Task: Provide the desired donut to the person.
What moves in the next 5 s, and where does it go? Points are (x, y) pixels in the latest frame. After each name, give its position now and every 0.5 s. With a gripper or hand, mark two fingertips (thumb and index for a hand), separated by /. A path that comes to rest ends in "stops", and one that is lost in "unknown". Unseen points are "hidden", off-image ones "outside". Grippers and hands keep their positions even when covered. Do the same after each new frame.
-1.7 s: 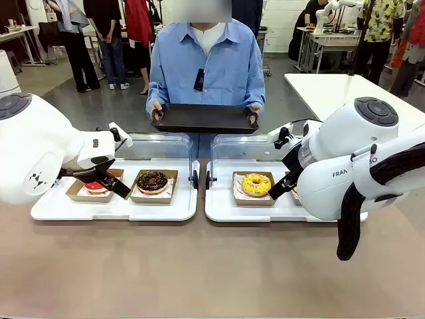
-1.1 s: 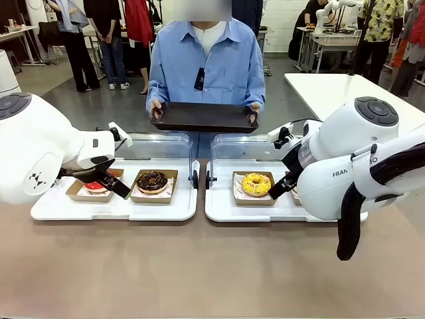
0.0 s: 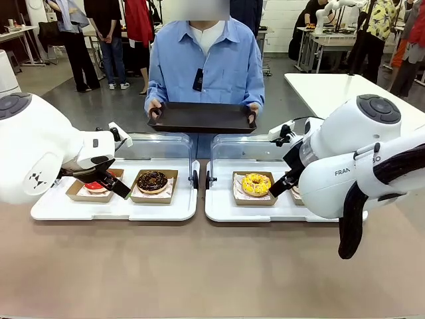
robot's left gripper: (128, 196)/(107, 182) (109, 162)/(85, 145) (96, 126)/(67, 108) (98, 134)/(70, 116) (87, 132)/(66, 119) (25, 120)/(21, 113) outside/(3, 112) outside outside stops
robot's right gripper: (295, 178)/(273, 193) (324, 147)/(296, 162) (351, 122)/(319, 138) (348, 128)/(317, 144) (346, 137)/(331, 149) (394, 143)/(406, 153) (422, 138)/outside outside stops

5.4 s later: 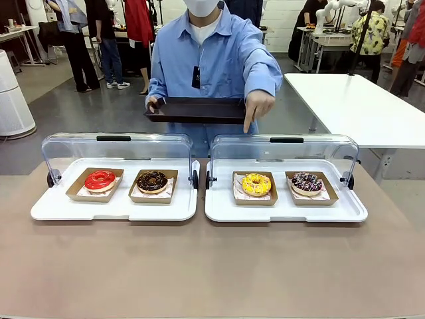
hand on the left: (157, 102)/(152, 112) (154, 103)/(150, 113) (151, 104)/(147, 114) (144, 104)/(140, 114) (145, 104)/(141, 115) (150, 103)/(146, 114) (154, 102)/(150, 113) stops
hand on the right: (248, 113)/(246, 132) (247, 114)/(246, 133) (246, 114)/(246, 134) (241, 110)/(244, 130) (242, 109)/(245, 129) (244, 107)/(247, 127) (245, 105)/(248, 125) (244, 104)/(248, 125) (244, 104)/(248, 125) (246, 104)/(249, 124) outside
robot's right gripper: outside outside outside (409, 126)/outside (335, 122)/(350, 125) (297, 136)/(306, 145) (284, 149)/(293, 164) (284, 150)/(293, 165) (284, 150)/(293, 165) (264, 152)/(270, 170) (245, 161)/(243, 181)

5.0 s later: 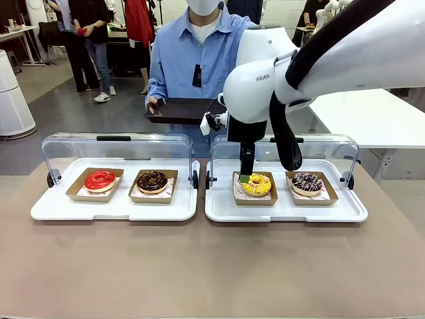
robot's right gripper: (245, 161)/(243, 181) (244, 162)/(243, 183) (244, 162)/(243, 182) (237, 173)/(236, 195) (240, 183)/(238, 205) (240, 183)/(239, 205) (244, 190)/(244, 211) (240, 191)/(241, 212) (239, 197)/(240, 209) (238, 196)/(239, 207) (238, 202)/(239, 203)

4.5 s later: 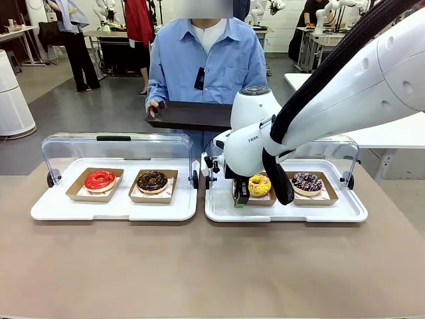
yellow donut in a cardboard box: (254, 188) (254, 188) (255, 184) (261, 163) (267, 142) (272, 120) (268, 116) stops
hand on the left: (158, 106)/(153, 116) (157, 105)/(152, 115) (156, 103)/(151, 114) (156, 102)/(152, 112) (157, 100)/(152, 110) (158, 98)/(152, 108) (159, 96)/(150, 106) (155, 93)/(145, 104) (151, 100)/(141, 113) (146, 109)/(137, 125) (147, 109)/(138, 125)
hand on the right: outside outside outside outside (254, 104)/(257, 115) outside outside (258, 98)/(262, 110) (259, 105)/(263, 119) (260, 114)/(265, 130) (261, 114)/(266, 130)
robot's right gripper: (238, 196)/(239, 207) (238, 202)/(239, 203) (240, 202)/(240, 203) (244, 187)/(243, 188) (235, 171)/(235, 172) (250, 128)/(250, 128) (247, 125)/(247, 126) (245, 125)/(245, 125) stops

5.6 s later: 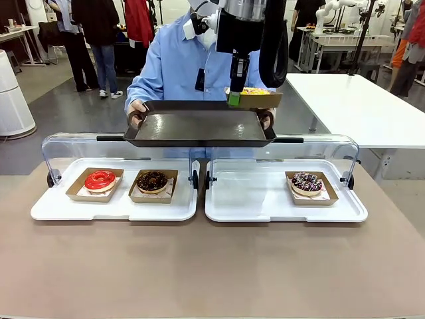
yellow donut in a cardboard box: (254, 98) (248, 103) (247, 112) (243, 120) (241, 124) (240, 122) (239, 121) (238, 119) (236, 113) stops
hand on the left: (145, 110)/(135, 125) (145, 110)/(137, 125) (145, 110)/(136, 125) (145, 110)/(135, 124) (144, 110)/(135, 124) (143, 110)/(134, 124) (142, 110)/(133, 124) (143, 109)/(134, 123) (153, 105)/(145, 117) (162, 104)/(154, 116) (164, 106)/(155, 117)
hand on the right: (261, 112)/(266, 128) (264, 111)/(267, 127) (263, 110)/(267, 127) (263, 109)/(267, 127) (262, 109)/(266, 125) (260, 107)/(265, 123) (258, 106)/(263, 121) (256, 104)/(262, 119) (253, 103)/(258, 117) (251, 104)/(255, 117) (250, 106)/(255, 119)
robot's right gripper: (233, 104)/(233, 104) (229, 107)/(229, 107) (226, 120)/(226, 120) (227, 120)/(226, 127) (225, 121)/(225, 128) (228, 117)/(228, 129) (228, 116)/(229, 128) (249, 110)/(256, 126) (303, 147)/(313, 168) (305, 151)/(314, 173) (305, 151)/(314, 173)

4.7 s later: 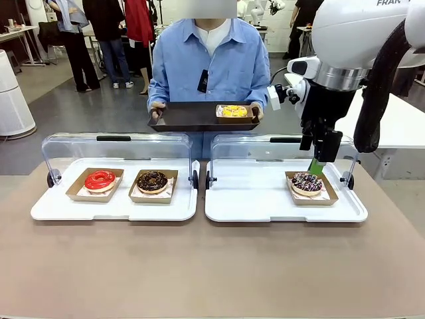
yellow donut in a cardboard box: (235, 114) (234, 115) (234, 115) (235, 115) (235, 115) (234, 115) (234, 115) (232, 113) (229, 112) (226, 111) (224, 112)
hand on the right: (251, 106)/(255, 118) (250, 107)/(254, 120) (250, 107)/(255, 120) (251, 107)/(256, 120) (251, 107)/(256, 120) (250, 107)/(255, 120) (249, 107)/(255, 120) (259, 105)/(257, 120) (293, 92)/(296, 110) (314, 102)/(323, 117) (316, 114)/(323, 125)
robot's right gripper: (305, 151)/(314, 173) (305, 151)/(314, 173) (305, 151)/(314, 173) (306, 143)/(319, 165) (354, 130)/(362, 156) (408, 150)/outside outside outside stops

